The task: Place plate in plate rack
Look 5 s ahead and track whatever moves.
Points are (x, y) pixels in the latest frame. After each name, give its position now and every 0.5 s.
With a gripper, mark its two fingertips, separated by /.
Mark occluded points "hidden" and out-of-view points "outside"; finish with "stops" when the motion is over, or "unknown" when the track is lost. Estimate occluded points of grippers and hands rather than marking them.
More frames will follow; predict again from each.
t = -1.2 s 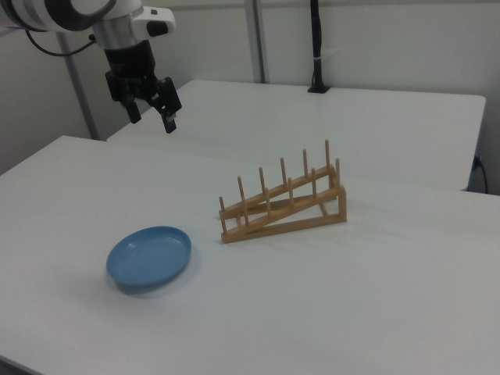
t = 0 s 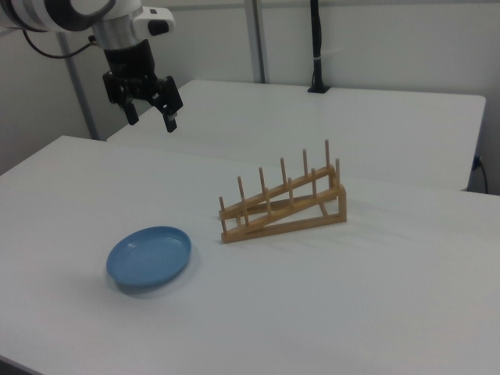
blue plate: (149, 256) (149, 256) (149, 256) (149, 256) (147, 257) (145, 257) (146, 256) (146, 256) (162, 227) (186, 193) (220, 163)
gripper: (173, 130)/(138, 124) (177, 141)/(135, 143) (193, 190)/(152, 191) (203, 227)/(165, 227) (207, 252)/(172, 252) (187, 256)/(180, 256) (190, 261)/(182, 261) (189, 258)/(186, 258) (196, 228)/(194, 228) (220, 169)/(218, 169) (258, 116)/(256, 117)

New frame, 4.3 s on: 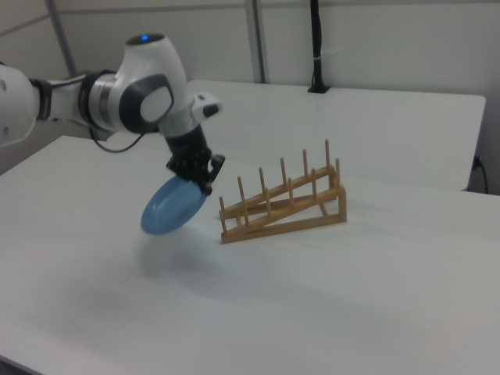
blue plate: (175, 203) (208, 173) (241, 143) (261, 131) (261, 142) (260, 154) (260, 166) (260, 177) (260, 181) stops
gripper: (210, 195)/(208, 195) (245, 124)/(243, 125) (270, 109)/(268, 110) (276, 103)/(274, 104) (263, 117)/(262, 118) (267, 125)/(265, 127) (265, 141)/(264, 142) (267, 139)/(259, 148) (264, 127)/(246, 141) (210, 129)/(193, 125) (153, 139)/(140, 127)

